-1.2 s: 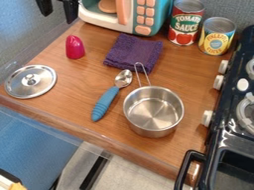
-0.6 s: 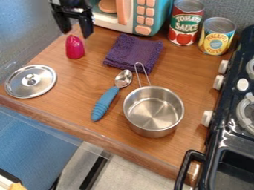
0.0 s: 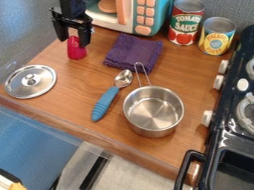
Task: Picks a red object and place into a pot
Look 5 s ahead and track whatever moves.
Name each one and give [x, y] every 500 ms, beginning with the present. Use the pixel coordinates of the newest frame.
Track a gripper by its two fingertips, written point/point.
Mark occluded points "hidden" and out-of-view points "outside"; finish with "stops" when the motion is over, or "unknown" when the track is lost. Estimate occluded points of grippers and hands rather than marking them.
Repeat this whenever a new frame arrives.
red plastic toy: [76, 48] [79, 49] [90, 51] [95, 52] [95, 52] [95, 52] [95, 52] [94, 52] [110, 28] [143, 65] [164, 99]
black robot gripper: [63, 40]/[83, 47] [69, 40]/[84, 47] [88, 34]/[97, 38] [93, 31]/[102, 35] [90, 31]/[100, 34] [79, 36]/[100, 44] [81, 49]/[105, 57] [81, 54]/[101, 61] [98, 31]/[117, 39] [131, 64]/[147, 79] [151, 95]/[164, 114]

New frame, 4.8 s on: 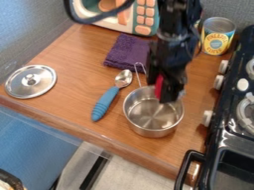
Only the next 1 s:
red plastic toy: [163, 87] [157, 103] [151, 108]
black robot gripper: [150, 83]/[165, 102] [144, 96]/[159, 117] [134, 91]/[152, 114]

